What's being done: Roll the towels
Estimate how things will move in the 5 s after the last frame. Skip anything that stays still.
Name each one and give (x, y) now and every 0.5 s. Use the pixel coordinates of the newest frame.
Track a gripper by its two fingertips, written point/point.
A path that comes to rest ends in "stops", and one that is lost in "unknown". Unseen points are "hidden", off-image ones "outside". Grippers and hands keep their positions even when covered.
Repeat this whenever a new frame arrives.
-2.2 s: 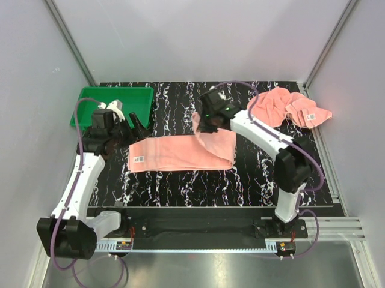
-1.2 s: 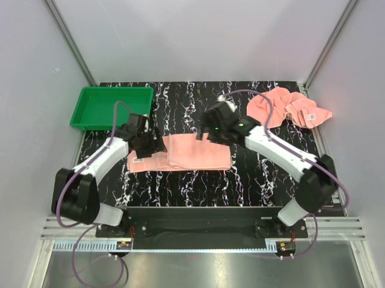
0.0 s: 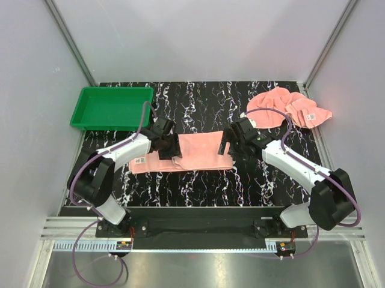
folded pink towel: (182, 153) (182, 153) (179, 152) (174, 151) (170, 153) (170, 154) (171, 155) (178, 158) (184, 162) (187, 163) (187, 163)
robot's left gripper: (172, 158)/(181, 156) (176, 157)/(176, 157) (171, 141)/(171, 141) (153, 142)/(153, 142) (138, 149)/(139, 149) (116, 160)/(135, 153) (127, 163)/(144, 156) (128, 164)/(144, 157) (127, 155)/(144, 149) (158, 151)/(176, 152) (197, 168)/(214, 177)
robot's right gripper: (220, 153)/(239, 158) (222, 154)/(240, 159) (224, 154)/(242, 158) (224, 153)/(242, 158) (225, 156)/(244, 161) (217, 156)/(235, 160) (211, 148)/(224, 153) (210, 154)/(215, 157) (222, 169)/(222, 169) (231, 163)/(247, 169) (254, 143)/(274, 152)

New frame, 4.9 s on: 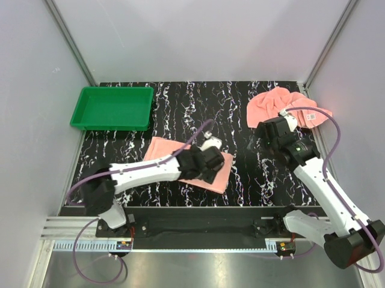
folded pink towel: (187, 163) (187, 163) (187, 163) (187, 163) (187, 163) (189, 164) (192, 165) (187, 167) (180, 169) stops
robot's left gripper: (193, 167)/(210, 175) (212, 167)/(226, 178) (215, 178)/(227, 190) (216, 182)/(225, 191) (219, 185)/(220, 187) (223, 184)/(224, 184) (214, 175)/(214, 175) (203, 181)/(203, 181) (191, 184)/(191, 184) (189, 185)/(189, 185) (189, 185)/(192, 183)
robot's right gripper: (251, 145)/(270, 154) (259, 137)/(279, 147) (261, 138)/(280, 148) (258, 140)/(277, 150) (257, 141)/(275, 151) (253, 136)/(270, 145) (239, 129)/(252, 137) (218, 147)/(226, 152) (209, 158)/(211, 160) (207, 163)/(208, 164) (205, 166)/(206, 167)

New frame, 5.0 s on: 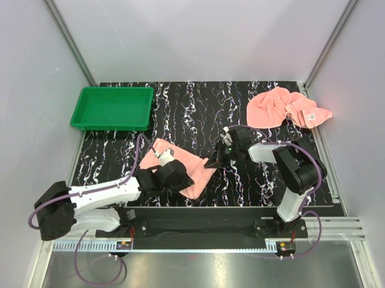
folded pink towel: (178, 169) (177, 169) (176, 169) (176, 171) (175, 172) (184, 176) (194, 177) (193, 180) (189, 182) (187, 182) (182, 180)
robot's left gripper: (188, 184)/(193, 182) (190, 168)/(205, 176) (195, 179)/(207, 189) (192, 186)/(202, 192) (195, 190)/(197, 191) (213, 195)/(215, 196) (212, 188)/(213, 188) (210, 187)/(210, 186) (206, 186)/(206, 185) (204, 185)/(204, 184) (201, 184)/(204, 180)
robot's right gripper: (205, 166)/(206, 166) (204, 166)/(204, 166) (204, 167)/(204, 167) (203, 169)/(203, 169) (206, 165)/(209, 167) (242, 130)/(253, 136) (240, 133)/(250, 139) (224, 154)/(231, 162) (214, 181)/(221, 186) (205, 180)/(210, 183) (202, 177)/(203, 179)

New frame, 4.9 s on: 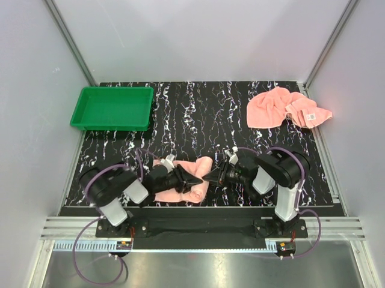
folded pink towel: (183, 181) (181, 179) (182, 181) (179, 183) (177, 183) (178, 182) (184, 178) (203, 173) (195, 174) (188, 176) (188, 176)
robot's left gripper: (201, 184)/(203, 181) (193, 180)/(204, 180) (194, 184)/(202, 186) (190, 184)/(205, 188) (194, 188)/(212, 195) (194, 195)/(203, 199) (201, 192)/(205, 194) (215, 186)/(218, 189) (202, 188)/(205, 189) (192, 188)/(195, 188) (194, 188)/(197, 188)
robot's right gripper: (202, 178)/(203, 179) (202, 170)/(205, 171) (201, 178)/(204, 177) (201, 178)/(204, 177) (198, 179)/(201, 178) (197, 178)/(200, 178) (221, 149)/(233, 151) (249, 139)/(261, 144) (247, 143)/(258, 149) (225, 153)/(234, 160) (202, 173)/(212, 178)

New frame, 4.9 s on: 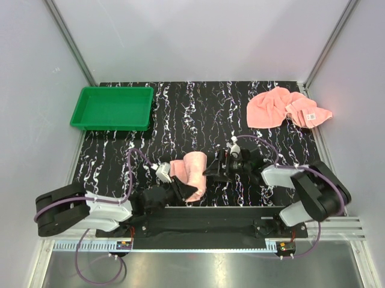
folded pink towel: (188, 176) (189, 176) (190, 179) (201, 174) (214, 172) (213, 173) (212, 174) (211, 173) (208, 173) (204, 172) (203, 171)
robot's left gripper: (194, 188)/(197, 188) (196, 188)/(199, 188) (193, 191)/(200, 191) (184, 191)/(199, 192) (187, 188)/(207, 196) (206, 184)/(225, 197) (210, 187)/(219, 192) (205, 191)/(214, 195) (200, 189)/(209, 191) stops
robot's right gripper: (204, 173)/(213, 178) (193, 170)/(200, 174) (193, 173)/(195, 175) (204, 168)/(208, 169) (216, 168)/(222, 169) (211, 173)/(217, 173) (209, 174)/(217, 174) (209, 164)/(229, 167) (215, 164)/(231, 170) (208, 169)/(220, 174) (201, 168)/(210, 172)

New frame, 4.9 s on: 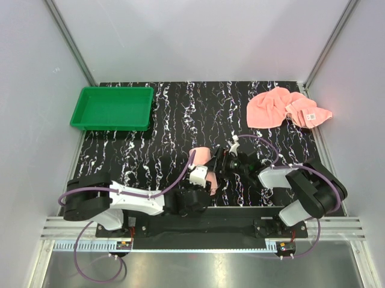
folded pink towel: (203, 171) (201, 169) (198, 162) (195, 147) (190, 134) (184, 125) (176, 121) (172, 121) (172, 122) (169, 122) (165, 110)
robot's left gripper: (201, 189)/(210, 192) (196, 188)/(215, 195) (170, 167)/(187, 168) (176, 158)/(192, 159) (180, 146)/(190, 147) (178, 136)/(186, 139) (172, 128)/(183, 133) (172, 132)/(176, 133) (165, 130)/(169, 130) (168, 131)/(172, 132) (171, 126)/(174, 128)
robot's right gripper: (201, 168)/(212, 173) (204, 170)/(206, 171) (202, 166)/(204, 167) (198, 146)/(200, 147) (194, 134)/(195, 135) (190, 124)/(189, 126) (181, 119)/(180, 122) (176, 121)/(177, 124) (187, 128)/(198, 131) (191, 126)/(207, 129) (181, 113)/(192, 119)

